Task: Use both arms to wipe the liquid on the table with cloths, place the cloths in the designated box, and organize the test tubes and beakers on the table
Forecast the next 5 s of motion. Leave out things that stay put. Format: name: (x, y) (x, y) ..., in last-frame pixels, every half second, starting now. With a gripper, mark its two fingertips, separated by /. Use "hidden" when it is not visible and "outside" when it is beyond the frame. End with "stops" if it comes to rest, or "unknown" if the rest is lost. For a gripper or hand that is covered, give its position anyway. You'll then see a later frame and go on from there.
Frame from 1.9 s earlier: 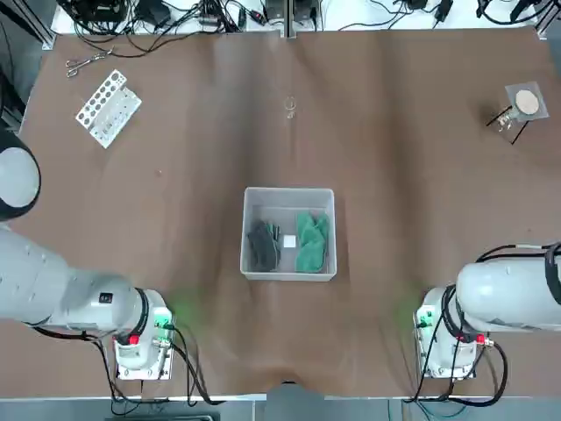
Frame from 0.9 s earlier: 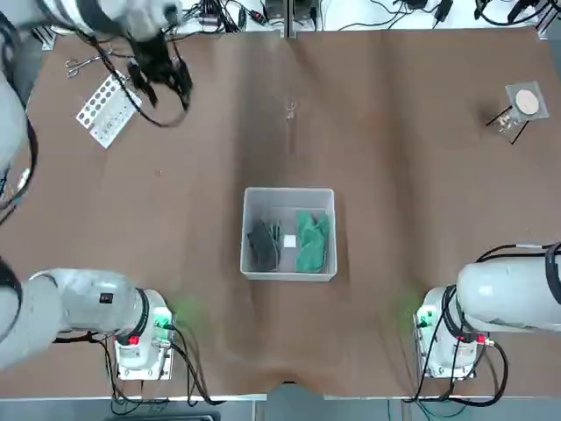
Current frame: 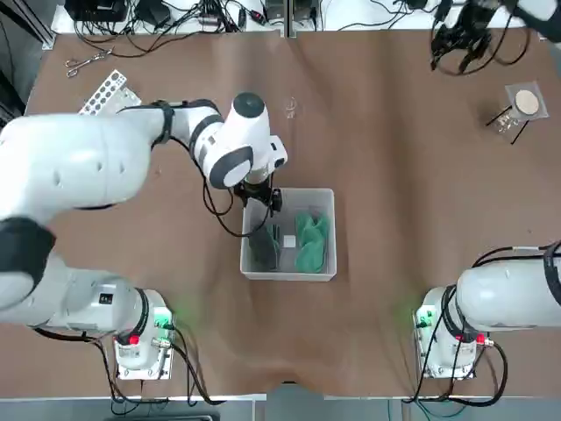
dark grey cloth: (264, 246) (264, 246) (264, 246) (265, 247) (247, 190) (226, 141) (203, 145) (190, 164) (163, 183) (130, 205) (133, 208)
left gripper: (245, 207)/(273, 216) (252, 233)/(275, 239) (257, 236)/(271, 239) (262, 239)/(267, 239) (243, 177)/(248, 178) (219, 125)/(224, 125) (194, 131)/(200, 132) (183, 154)/(188, 154) (158, 174)/(163, 174) (126, 196)/(131, 196) (130, 198)/(136, 198)
right gripper: (433, 68)/(461, 73) (376, 100)/(405, 106) (353, 127)/(382, 133) (330, 153)/(359, 160) (322, 169)/(351, 177) (311, 189)/(340, 197) (300, 218)/(328, 225) (297, 232)/(324, 238) (299, 237)/(322, 241) (305, 239)/(317, 241) (309, 238)/(315, 240)

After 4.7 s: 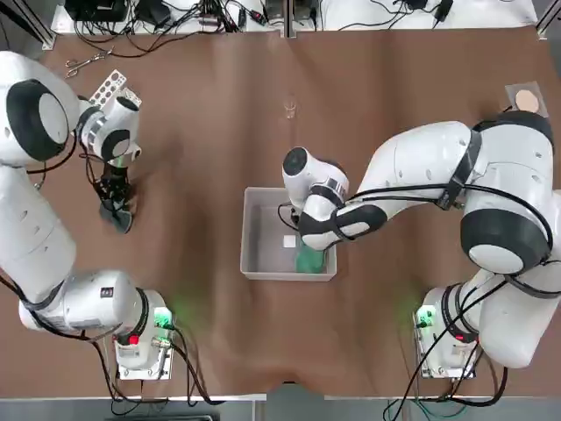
dark grey cloth: (117, 214) (144, 204) (202, 164) (177, 179) (153, 194) (128, 210) (121, 203) (145, 168) (187, 159) (237, 189) (260, 210)
green cloth: (311, 244) (311, 246) (309, 210) (339, 194) (369, 178) (399, 161) (394, 168) (403, 159) (434, 164) (444, 165) (408, 172)
left gripper: (114, 205)/(119, 205) (141, 193)/(146, 193) (197, 158)/(202, 158) (172, 172)/(178, 171) (148, 185)/(153, 185) (123, 199)/(128, 198) (110, 189)/(116, 188) (132, 150)/(138, 149) (174, 135)/(180, 135) (228, 166)/(233, 166) (253, 188)/(259, 188)
right gripper: (309, 239)/(315, 241) (309, 238)/(315, 239) (309, 192)/(315, 194) (340, 175)/(346, 176) (372, 157)/(378, 159) (404, 139)/(409, 141) (399, 148)/(404, 150) (408, 137)/(413, 139) (441, 144)/(445, 147) (437, 143)/(442, 146) (394, 155)/(399, 158)

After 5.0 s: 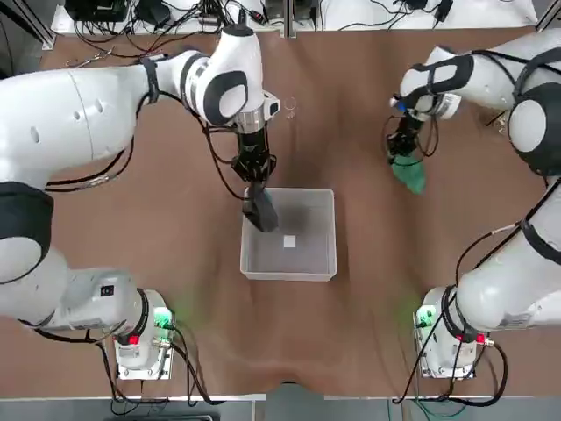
dark grey cloth: (260, 210) (263, 218) (265, 227) stops
green cloth: (408, 172) (422, 182) (436, 192) (420, 183) (397, 179) (401, 180) (437, 179) (438, 144) (413, 137) (374, 158) (334, 192)
left gripper: (253, 188)/(259, 188) (249, 171)/(265, 170) (244, 154)/(271, 152) (241, 115)/(268, 108) (251, 95)/(275, 83) (261, 90)/(281, 77) (270, 93)/(287, 81) (273, 91)/(286, 81) (275, 90)/(285, 83) (277, 93)/(286, 87) (278, 95)/(285, 90)
right gripper: (394, 155)/(399, 158) (410, 164)/(415, 167) (425, 172)/(431, 175) (408, 166)/(413, 170) (384, 163)/(389, 167) (393, 163)/(398, 166) (429, 157)/(434, 161) (439, 128)/(445, 130) (414, 118)/(419, 120) (374, 138)/(380, 140) (330, 178)/(335, 180)

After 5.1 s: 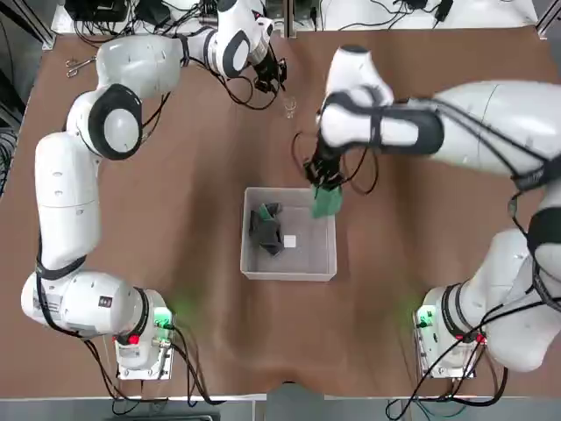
green cloth: (326, 200) (300, 246) stops
clear glass test tube: (292, 104) (287, 100) (284, 96) (280, 90) (255, 71) (211, 47) (155, 45) (99, 42) (82, 60) (77, 70) (80, 76)
left gripper: (278, 96)/(285, 90) (279, 90)/(283, 87) (276, 86)/(281, 83) (272, 80)/(277, 78) (249, 61)/(254, 59) (206, 37)/(211, 36) (150, 35)/(156, 34) (95, 32)/(100, 32) (79, 52)/(84, 50) (72, 63)/(77, 60) (72, 68)/(82, 64)
right gripper: (321, 187)/(326, 189) (298, 221)/(303, 223) (288, 217)/(306, 225) (282, 203)/(309, 216) (299, 148)/(326, 162) (330, 91)/(356, 99) (325, 75)/(341, 80) (320, 58)/(325, 60) (318, 63)/(323, 68) (312, 74)/(306, 94) (304, 83)/(300, 105)

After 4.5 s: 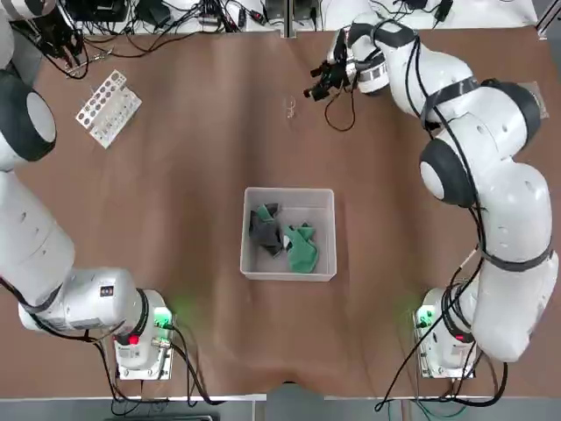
small glass beaker: (289, 108) (289, 108) (289, 108) (289, 108) (289, 108) (289, 108) (289, 109) (291, 107) (305, 92) (345, 75) (402, 80)
clear glass test tube: (77, 70) (80, 76) (83, 82) (87, 88) (90, 97) stops
left gripper: (72, 63)/(77, 60) (72, 68)/(82, 64) (72, 72)/(86, 67) (69, 69)/(87, 64) (54, 36)/(72, 36) outside outside outside outside outside outside
right gripper: (312, 74)/(306, 94) (304, 83)/(300, 105) (296, 92)/(293, 115) (290, 100)/(288, 123) (286, 99)/(284, 122) (286, 102)/(283, 123) (284, 106)/(282, 121) (286, 102)/(284, 116) (301, 87)/(299, 101) (339, 68)/(340, 82) (396, 75)/(401, 88)

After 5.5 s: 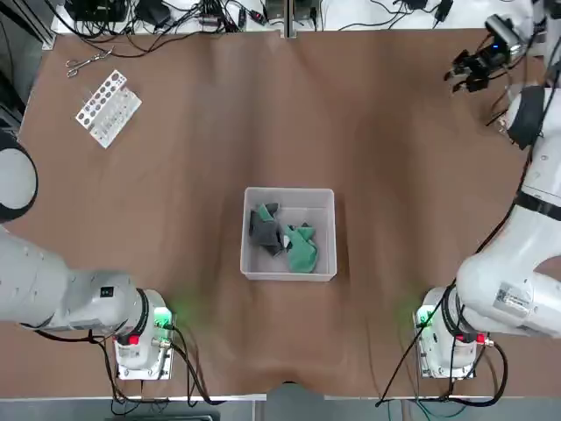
small glass beaker: (453, 82) (501, 94) (525, 100) (532, 100) (535, 100) (535, 102) (535, 102) (535, 102) (535, 102) (535, 102) hidden
right gripper: (445, 77)/(453, 90) (492, 90)/(499, 103) (520, 92)/(524, 107) (528, 87)/(529, 101) (534, 91)/(533, 107) (534, 92)/(532, 112) (537, 91)/(536, 116) outside outside (515, 10)/(525, 27) (458, 15)/(466, 22)

